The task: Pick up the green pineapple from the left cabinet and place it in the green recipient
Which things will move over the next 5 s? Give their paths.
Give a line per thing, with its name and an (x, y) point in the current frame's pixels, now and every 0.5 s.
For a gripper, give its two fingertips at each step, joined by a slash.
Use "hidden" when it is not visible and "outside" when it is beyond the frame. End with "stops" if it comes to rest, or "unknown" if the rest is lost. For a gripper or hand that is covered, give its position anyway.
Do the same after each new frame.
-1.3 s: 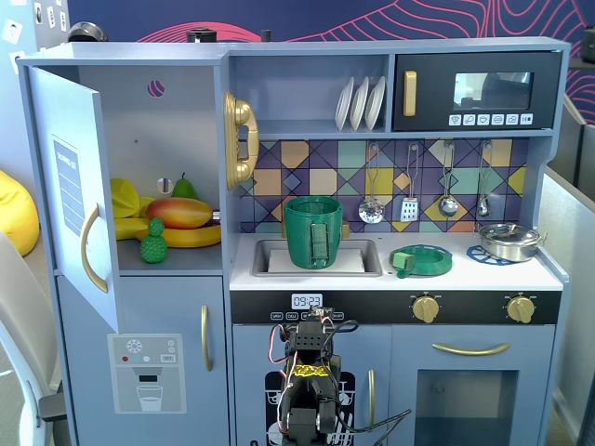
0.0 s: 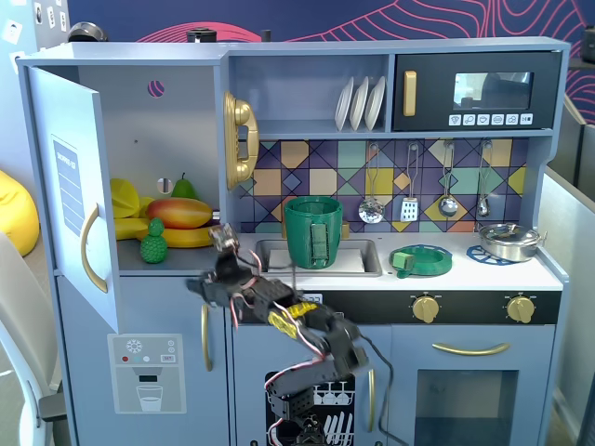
green toy pineapple: (153, 242) (153, 242) (153, 242) (153, 242) (157, 240) (174, 238) (230, 226) hidden hidden hidden hidden
gripper: (193, 262)/(194, 267) (175, 234)/(180, 267) (173, 228)/(175, 264) (165, 227)/(166, 263) (155, 225)/(155, 250) (160, 218)/(162, 225) (224, 205)/(227, 213) (301, 177)/(302, 185) (318, 162)/(319, 169) (320, 163)/(319, 192) (308, 196)/(305, 229)

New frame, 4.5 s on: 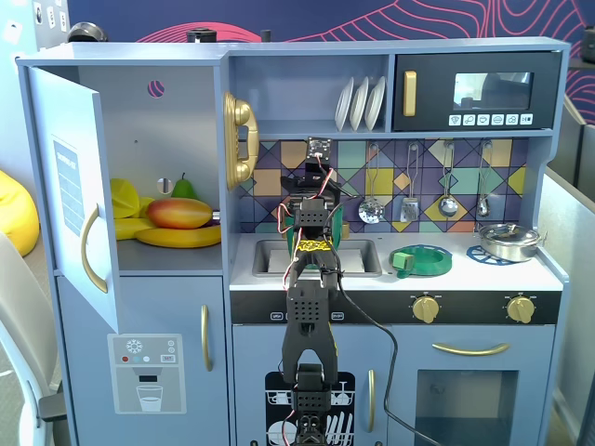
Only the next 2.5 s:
gripper: (320, 163)/(319, 192) (308, 196)/(305, 229) (311, 333)/(303, 363) (313, 393)/(309, 406) (313, 396)/(310, 412) unknown

